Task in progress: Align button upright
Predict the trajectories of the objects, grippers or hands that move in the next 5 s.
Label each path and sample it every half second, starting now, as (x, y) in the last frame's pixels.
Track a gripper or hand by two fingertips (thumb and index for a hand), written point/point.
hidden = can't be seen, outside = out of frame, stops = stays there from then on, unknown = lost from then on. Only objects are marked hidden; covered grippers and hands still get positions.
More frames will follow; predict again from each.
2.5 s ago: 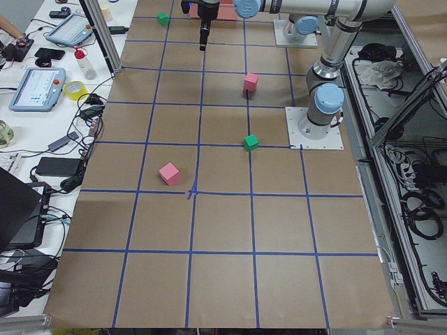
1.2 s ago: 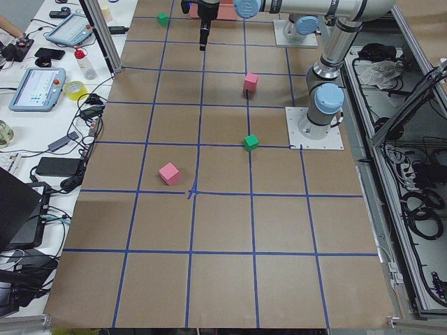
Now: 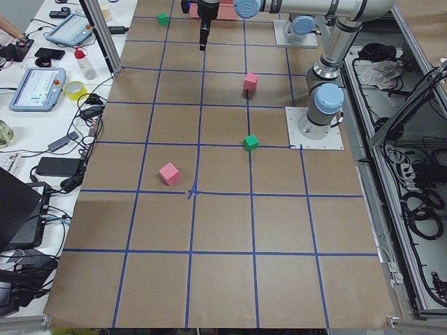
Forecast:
robot's right gripper: outside outside outside outside outside outside (209, 6)/outside (210, 10)/(214, 3) (214, 11)/(216, 8) outside outside

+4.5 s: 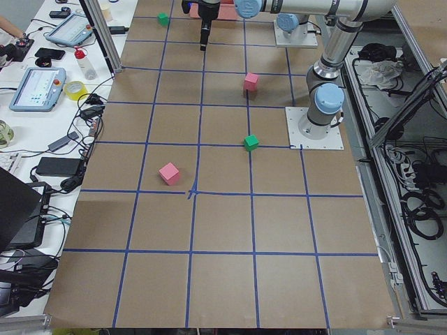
yellow-capped black push button: hidden hidden hidden hidden (181, 61) (184, 68) (188, 72) stops
robot's left gripper: (203, 51)/(205, 38) (203, 51)/(205, 38) (203, 51)/(205, 38) (203, 51)/(205, 38) (203, 51)/(205, 38) (202, 52)/(204, 38) (196, 54)/(199, 41) (205, 69)/(205, 55) (207, 72)/(205, 59) (206, 71)/(202, 58) (197, 70)/(193, 59)
robot's right gripper: outside outside (198, 8)/(199, 4) (190, 42)/(189, 38) (186, 64)/(186, 61) (188, 73)/(188, 70) (191, 73)/(191, 67) (190, 50)/(192, 41) (193, 9)/(196, 0) outside outside

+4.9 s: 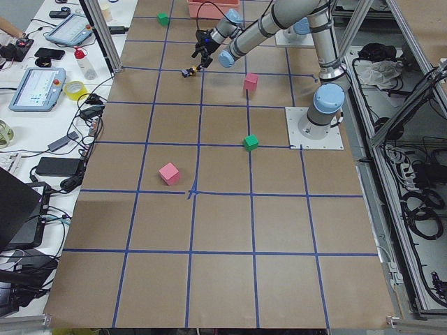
yellow-capped black push button: (189, 72) (189, 72) (188, 70) (187, 65) (191, 66) (193, 67) hidden hidden (200, 66) stops
person's hand: (20, 38)/(25, 38) (20, 38)/(25, 38) (20, 38)/(25, 38) (20, 38)/(25, 38) (20, 38)/(25, 38) (20, 38)/(25, 37) (19, 38)/(24, 37) (18, 38)/(22, 36) (38, 22)/(45, 19) (50, 13)/(58, 9) outside
robot's left gripper: (198, 70)/(193, 58) (197, 74)/(192, 64) (195, 74)/(192, 68) (193, 67)/(192, 63) (191, 61)/(189, 55) (203, 65)/(200, 59) (206, 62)/(201, 57) (208, 65)/(199, 55) (210, 58)/(200, 46) (211, 46)/(211, 33) (203, 41)/(207, 29)

